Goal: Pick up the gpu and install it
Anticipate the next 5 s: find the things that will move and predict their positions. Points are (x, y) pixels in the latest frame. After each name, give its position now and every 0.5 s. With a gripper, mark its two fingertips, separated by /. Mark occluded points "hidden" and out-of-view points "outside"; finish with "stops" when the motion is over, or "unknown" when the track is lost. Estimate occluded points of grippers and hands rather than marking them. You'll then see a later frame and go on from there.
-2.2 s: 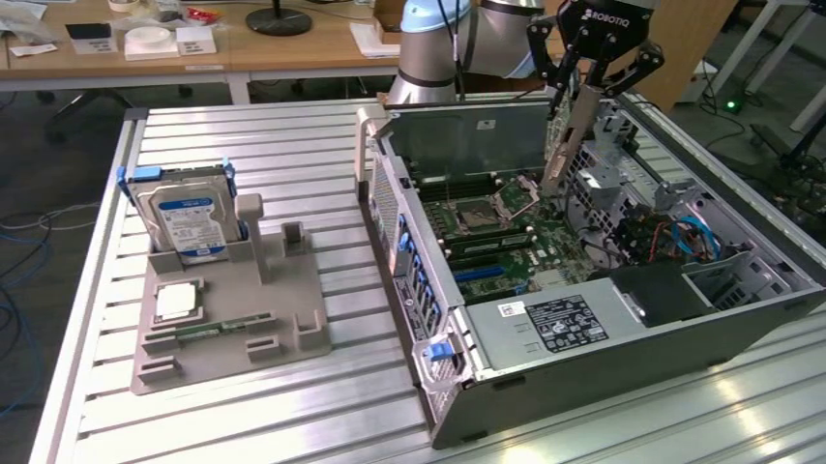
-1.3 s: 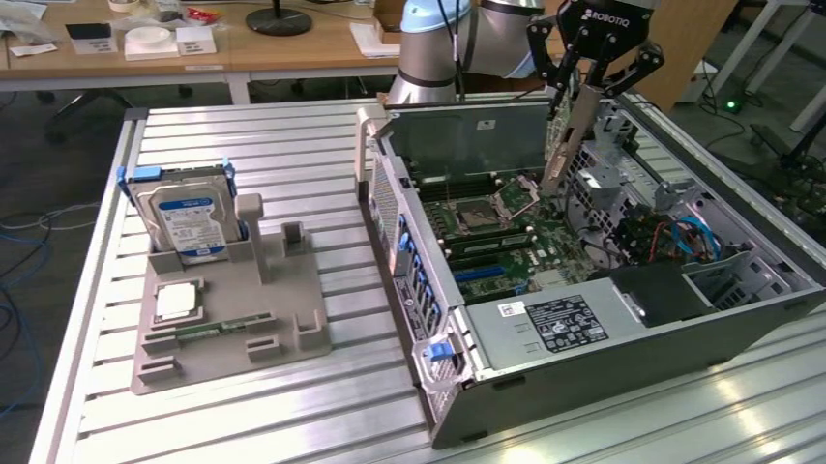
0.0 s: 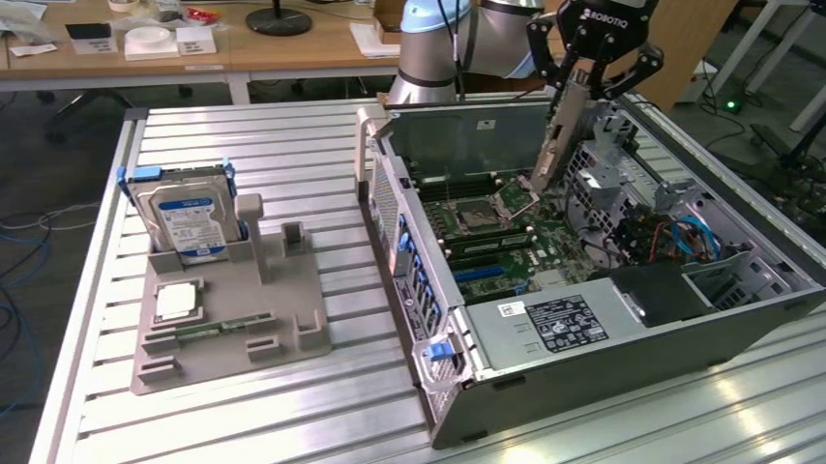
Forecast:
graphics card with metal bracket: (561, 129) (558, 129) (555, 129) (552, 130) (549, 130) (547, 132) (545, 134) (543, 136) (541, 139) (539, 142) (538, 145)
gripper: (551, 116)/(567, 122) (552, 116)/(567, 123) (552, 116)/(567, 123) (552, 117)/(567, 124) (553, 117)/(567, 125) (553, 119)/(566, 127) (552, 123)/(564, 132) (548, 130)/(560, 138) (547, 136)/(557, 145) (545, 142)/(555, 151) (544, 148)/(552, 157)

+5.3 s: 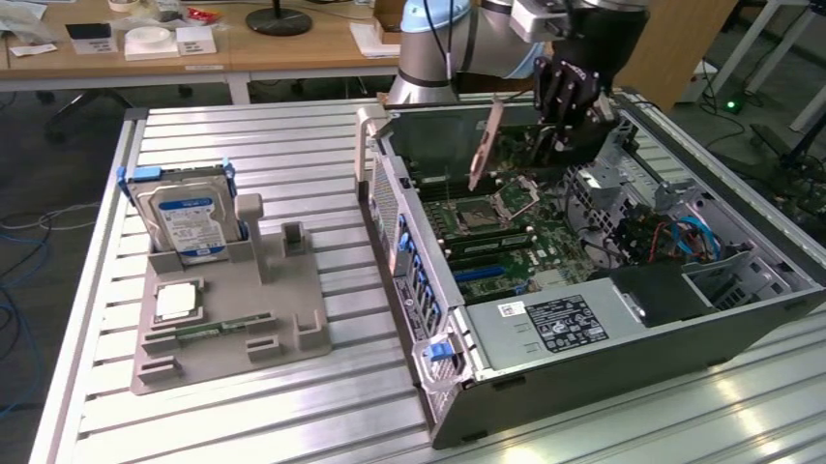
graphics card with metal bracket: (537, 147) (530, 153) (525, 158) (521, 164) (519, 169) (517, 175) (515, 180) (511, 188) (507, 196) (503, 203) (500, 211)
gripper: (543, 151)/(550, 161) (535, 157)/(542, 166) (529, 162)/(536, 172) (527, 165)/(534, 175) (518, 172)/(525, 181) (522, 178)/(529, 188) (521, 184)/(528, 194) (515, 189)/(522, 199) (517, 199)/(523, 210) (510, 206)/(516, 216) (508, 212)/(514, 223)

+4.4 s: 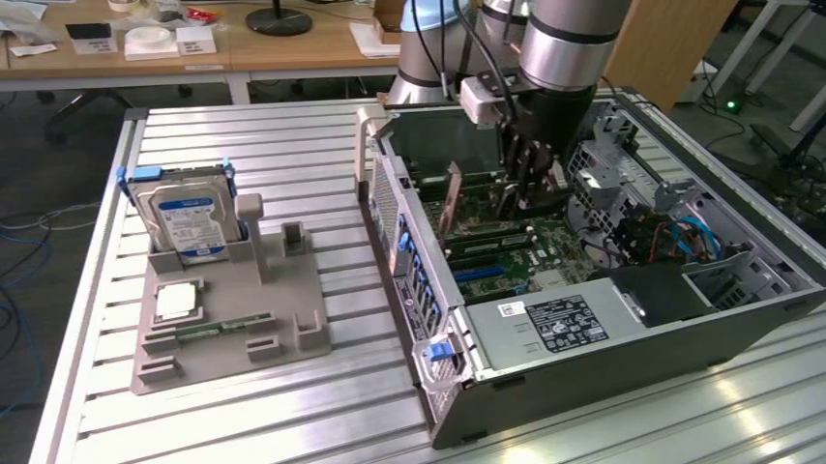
graphics card with metal bracket: (503, 201) (501, 209) (497, 217) (494, 223) (492, 229) (488, 235) (487, 237) (487, 240) (486, 243) stops
gripper: (511, 205)/(517, 215) (508, 211)/(515, 221) (501, 217)/(507, 228) (499, 222)/(505, 233) (498, 228)/(504, 238) (494, 233)/(499, 244) (491, 237)/(497, 248) (491, 240)/(497, 250) (492, 243)/(498, 254) stops

